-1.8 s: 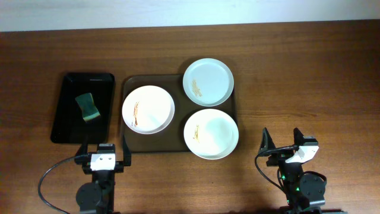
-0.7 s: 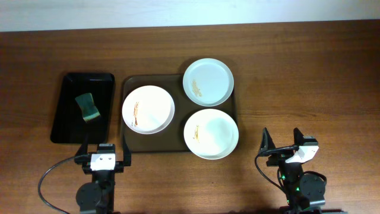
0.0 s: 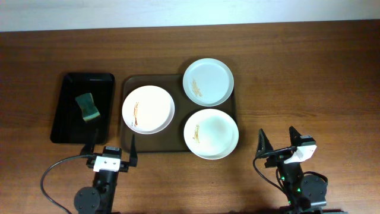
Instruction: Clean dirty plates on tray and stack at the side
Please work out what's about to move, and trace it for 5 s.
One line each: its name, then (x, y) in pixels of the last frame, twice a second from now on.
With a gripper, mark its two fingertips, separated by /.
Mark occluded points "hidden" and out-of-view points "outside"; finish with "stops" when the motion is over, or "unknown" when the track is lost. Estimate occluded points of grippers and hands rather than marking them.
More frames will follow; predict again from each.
green and yellow sponge: (88, 107) (88, 107) (88, 107) (88, 107) (88, 107) (88, 107) (88, 107) (102, 92) (130, 98) (144, 111) (142, 114)
left gripper: (97, 129)/(134, 134) (93, 88)/(131, 89) (99, 56)/(126, 53) (83, 70)/(106, 68) (74, 90)/(97, 83) (78, 101)/(96, 95) (83, 108)/(92, 105) (97, 91)/(106, 91) (125, 97)/(134, 98) (140, 109)/(148, 111) (137, 111)/(146, 113)
right gripper: (261, 128)/(291, 126) (268, 97)/(297, 96) (228, 80)/(246, 83) (173, 93)/(186, 94) (167, 107)/(176, 108) (167, 109)/(175, 109) (167, 109)/(175, 109) (168, 107)/(176, 107) stops

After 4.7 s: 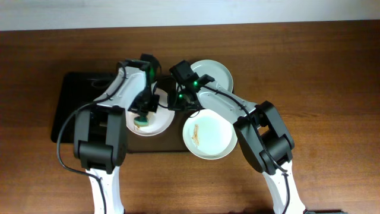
green and yellow sponge: (144, 115) (140, 113) (137, 109) (137, 100) (139, 101) (144, 102) (153, 98) (143, 85) (129, 70) (129, 72) (128, 74)
pale pink plate: (149, 111) (148, 110) (148, 108) (148, 106) (148, 105) (148, 106) (149, 108) (150, 108) (150, 109) (161, 99) (172, 89)
left gripper: (140, 112)/(148, 114) (136, 110)/(144, 113) (133, 106)/(141, 110) (133, 97)/(142, 99) (134, 100)/(144, 101) (140, 102)/(149, 103) (148, 98)/(157, 99) (137, 84)/(146, 85) (122, 69)/(131, 70) (122, 71)/(131, 72) (122, 73)/(131, 74)
right gripper: (169, 107)/(177, 108) (170, 108)/(177, 109) (171, 108)/(178, 110) (171, 108)/(178, 110) (171, 108)/(178, 109) (171, 108)/(178, 110) (172, 108)/(179, 110) (172, 108)/(179, 110) (173, 109)/(179, 111) (180, 100)/(186, 102) (188, 90)/(193, 94)

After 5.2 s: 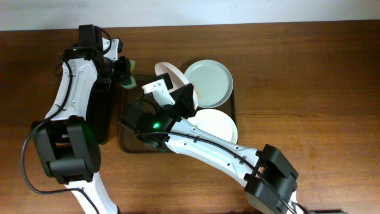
green and yellow sponge: (128, 74) (138, 83) (136, 81) (136, 81) (136, 80) (136, 80) (136, 80) (136, 80) (139, 93) (144, 108) (147, 113)
pale pink plate: (176, 85) (193, 81) (259, 72) (278, 99) (277, 103) stops
cream white plate: (210, 134) (210, 134) (210, 134) (210, 134) (210, 134) (198, 131) (177, 127) (164, 122) (161, 120) (159, 119) (159, 116)
left gripper: (122, 74)/(131, 74) (133, 82)/(141, 83) (131, 80)/(140, 81) (131, 79)/(140, 80) (131, 79)/(140, 80) (131, 78)/(140, 80) (131, 78)/(140, 80) (131, 78)/(140, 80) (134, 91)/(143, 92) (139, 106)/(148, 107) (143, 112)/(152, 114)
right gripper: (191, 87)/(195, 90) (208, 85)/(213, 89) (278, 86)/(284, 90) (285, 108)/(290, 114) (253, 112)/(261, 117) (225, 118)/(234, 121) (200, 124)/(208, 126) (183, 126)/(189, 129) (180, 123)/(186, 126) (180, 119)/(187, 121) (180, 117)/(187, 118)

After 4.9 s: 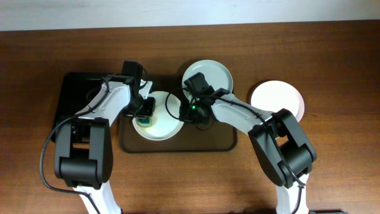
green and yellow sponge: (146, 114) (153, 112) (159, 114) (155, 113) (155, 111) (152, 112) (141, 105) (138, 88) (136, 87) stops
cream white plate: (158, 116) (160, 116) (159, 118) (158, 117) (158, 118) (158, 119) (157, 120) (169, 114) (200, 98) (198, 94) (268, 94)
left gripper: (141, 113)/(151, 115) (148, 111)/(157, 112) (155, 113)/(164, 114) (150, 112)/(160, 113) (150, 110)/(160, 112) (147, 110)/(157, 112) (135, 102)/(145, 104) (132, 85)/(141, 86) stops
right gripper: (180, 117)/(187, 118) (181, 117)/(189, 118) (180, 118)/(188, 119) (180, 118)/(187, 119) (180, 118)/(187, 119) (180, 119)/(187, 120) (179, 119)/(186, 120) (190, 114)/(197, 115) (217, 101)/(223, 102) (216, 101)/(223, 103) (284, 102)/(290, 107)

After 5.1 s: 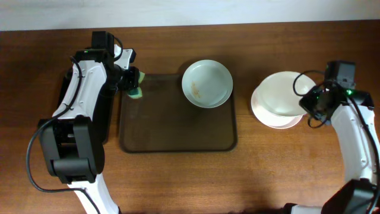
green and yellow sponge: (136, 85) (136, 84) (136, 84) (137, 83) (138, 83) (138, 83) (149, 90) (160, 95) (166, 97) (165, 93) (164, 88)
cream white plate: (286, 94) (277, 103) stops
light blue plate: (208, 84) (208, 84) (202, 91) (178, 121) (176, 124) (170, 110) (172, 105) (173, 102) (174, 103) (172, 104) (171, 103)
left gripper: (131, 83)/(139, 84) (131, 82)/(139, 84) (131, 81)/(139, 83) (132, 81)/(140, 83) (133, 80)/(141, 82) (133, 80)/(141, 82) (144, 88)/(153, 90) (155, 93)/(164, 95) (161, 95)/(170, 97) (160, 91)/(168, 93) (158, 86)/(166, 88)
right gripper: (302, 103)/(308, 108) (267, 104)/(274, 110) (215, 96)/(223, 101) (191, 107)/(197, 106) (177, 107)/(181, 104) (188, 107)/(195, 108) (189, 104)/(196, 105) (191, 102)/(198, 103) (191, 102)/(199, 103) (189, 103)/(197, 104) (188, 103)/(196, 104)

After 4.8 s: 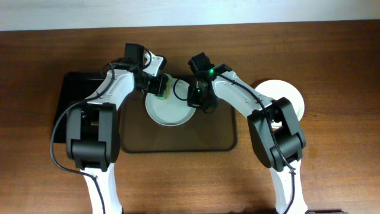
green and yellow sponge: (163, 86) (164, 91) (146, 80) (143, 76) (142, 74) (143, 74) (143, 74) (142, 74) (142, 73) (90, 89) (95, 101)
light blue plate: (171, 102) (170, 105) (171, 107) (199, 93) (212, 89) (212, 92) (224, 90) (246, 84) (275, 99) stops
left gripper: (158, 84)/(166, 87) (159, 89)/(167, 91) (140, 77)/(148, 79) (137, 74)/(145, 75) (137, 73)/(145, 73) (138, 73)/(146, 73) (137, 73)/(146, 73) (137, 73)/(145, 73) (137, 71)/(145, 71) (84, 87)/(94, 85) (72, 80)/(95, 75)
right gripper: (188, 103)/(196, 104) (188, 103)/(196, 105) (189, 105)/(197, 106) (212, 98)/(219, 98) (222, 98)/(229, 98) (222, 102)/(229, 101) (236, 96)/(244, 97) (262, 84)/(270, 88) (290, 105)/(296, 110) (248, 88)/(259, 89) (245, 83)/(258, 84)

